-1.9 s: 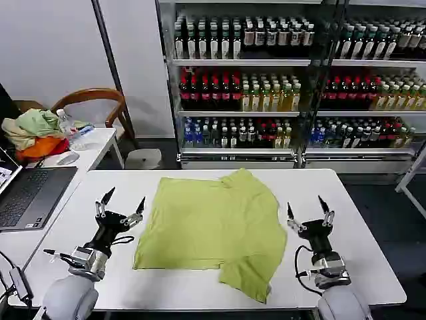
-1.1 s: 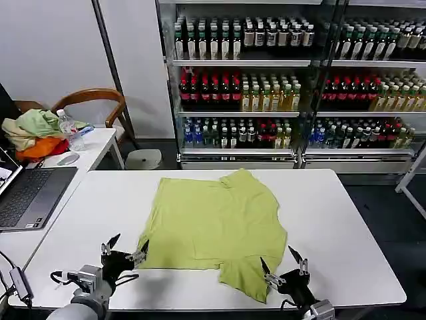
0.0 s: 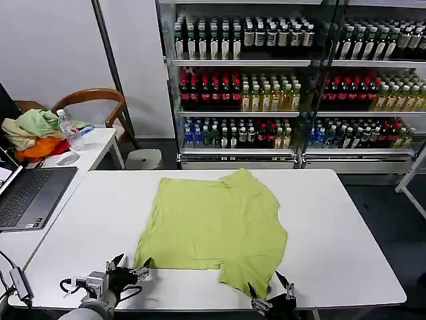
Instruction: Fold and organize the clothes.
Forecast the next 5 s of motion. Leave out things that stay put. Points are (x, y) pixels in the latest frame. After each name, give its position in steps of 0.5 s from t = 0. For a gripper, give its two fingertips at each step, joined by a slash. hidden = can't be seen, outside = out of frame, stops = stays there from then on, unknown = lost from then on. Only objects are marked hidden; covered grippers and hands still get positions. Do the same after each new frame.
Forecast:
lime green T-shirt: (217, 229) (216, 228) (216, 228) (216, 231) (215, 238) (216, 237) (216, 228) (215, 223) stops
robot's left gripper: (126, 253)/(149, 255) (139, 256)/(140, 257) (144, 258)/(145, 258) (142, 257)/(143, 258) (133, 268)/(135, 268) (142, 253)/(143, 254) (145, 231)/(146, 231) (149, 224)/(150, 224) (139, 223)/(160, 226) (132, 221)/(153, 223) (132, 236)/(154, 238)
robot's right gripper: (251, 283)/(274, 274) (259, 282)/(259, 282) (258, 282)/(258, 282) (265, 278)/(265, 278) (271, 281)/(271, 281) (271, 259)/(271, 259) (266, 236)/(266, 236) (261, 227)/(261, 227) (252, 230)/(272, 223) (259, 228)/(280, 222) (264, 245)/(286, 239)

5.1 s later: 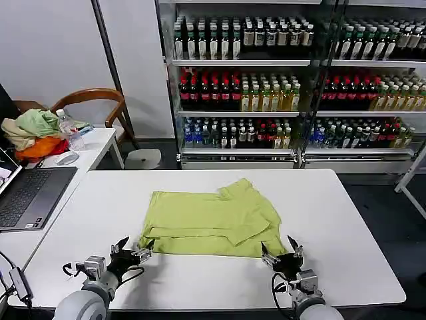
lime green T-shirt: (215, 222) (215, 222) (217, 225) (213, 238) (210, 249) stops
robot's left gripper: (131, 237)/(153, 239) (143, 241)/(144, 241) (145, 246)/(146, 246) (134, 261)/(135, 261) (117, 273)/(142, 278) (116, 252)/(141, 258) (131, 223)/(153, 228) (139, 210)/(159, 214) (136, 209)/(155, 212) (144, 213)/(145, 213) (148, 216)/(149, 217)
robot's right gripper: (264, 246)/(286, 241) (276, 250)/(276, 250) (276, 255)/(276, 255) (275, 271)/(275, 271) (265, 283)/(289, 275) (265, 252)/(290, 245) (257, 209)/(279, 204) (242, 198)/(262, 194) (234, 201)/(253, 198) (234, 202)/(247, 200) (238, 203)/(238, 203)

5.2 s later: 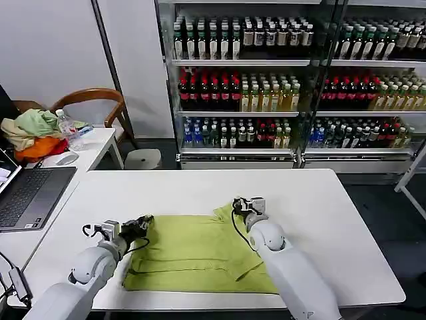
lime green T-shirt: (208, 251) (208, 252) (208, 253) (207, 258) (206, 261) (206, 263) stops
robot's left gripper: (150, 217)/(151, 217) (149, 213)/(150, 214) (148, 217)/(149, 217) (148, 227)/(149, 227) (143, 231)/(144, 231) (141, 239)/(142, 239) (140, 247)/(141, 248) (130, 245)/(151, 251) (126, 245)/(149, 248) (126, 253)/(150, 252) (138, 257)/(139, 257)
robot's right gripper: (238, 203)/(238, 203) (240, 200)/(240, 200) (247, 201)/(247, 201) (251, 216)/(251, 216) (252, 226)/(252, 226) (253, 232)/(253, 232) (253, 237)/(253, 237) (246, 246)/(268, 240) (258, 242)/(281, 236) (269, 239)/(294, 234) (273, 242)/(298, 237)

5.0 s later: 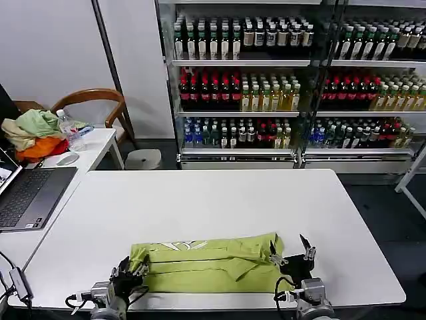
lime green T-shirt: (206, 265) (184, 263) (162, 260) (140, 257) (136, 256) (156, 257) (162, 257) stops
robot's left gripper: (138, 257)/(139, 257) (143, 258)/(144, 258) (125, 248)/(126, 248) (67, 233)/(69, 232) (92, 227)/(93, 227) (147, 237)/(148, 238) (172, 240)/(173, 240) (170, 236)/(193, 242) (174, 225)/(199, 231) (129, 230)/(154, 232) (119, 245)/(142, 245)
robot's right gripper: (273, 242)/(298, 237) (274, 242)/(299, 237) (277, 236)/(302, 231) (273, 233)/(298, 227) (278, 234)/(303, 229) (284, 236)/(310, 231) (285, 239)/(310, 233) (284, 237)/(309, 232) (282, 235)/(307, 230) (284, 228)/(309, 223) (286, 227)/(311, 221)

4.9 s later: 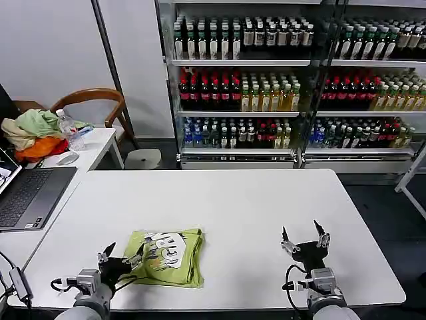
lime green T-shirt: (163, 258) (163, 258) (164, 258) (166, 258) (143, 249) (70, 241) (88, 243) (146, 250) (174, 241) (189, 244) (197, 248)
robot's left gripper: (118, 242)/(142, 243) (118, 248)/(141, 247) (136, 252)/(137, 252) (137, 246)/(138, 246) (113, 232)/(114, 232) (45, 218)/(47, 218) (85, 224)/(87, 224) (176, 237)/(177, 237) (196, 226)/(208, 229) (204, 215)/(228, 220) (158, 199)/(182, 203)
robot's right gripper: (286, 227)/(311, 222) (284, 226)/(309, 221) (284, 226)/(309, 221) (284, 226)/(309, 220) (283, 225)/(308, 219) (279, 222)/(304, 216) (279, 224)/(304, 218) (283, 224)/(308, 218) (289, 217)/(315, 211) (287, 213)/(312, 208) (261, 226)/(284, 222)

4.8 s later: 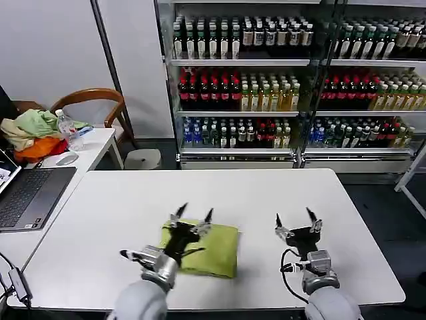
lime green T-shirt: (197, 248) (197, 248) (197, 248) (196, 248) (196, 246) (200, 241) (206, 237) (214, 233) stops
robot's left gripper: (188, 203)/(212, 208) (125, 200)/(149, 204) (105, 203)/(130, 206) (101, 206)/(126, 209) (98, 207)/(124, 210) (95, 207)/(121, 210) (92, 208)/(118, 210) (94, 210)/(120, 213) (91, 211)/(117, 213) (89, 210)/(115, 212) (87, 208)/(114, 210)
robot's right gripper: (277, 215)/(302, 210) (239, 241)/(261, 237) (221, 251)/(240, 249) (224, 256)/(224, 256) (224, 255)/(224, 255) (229, 237)/(229, 237) (240, 226)/(240, 226) (243, 226)/(243, 226) (243, 227)/(243, 227) (239, 227)/(258, 228) (248, 219)/(269, 218)

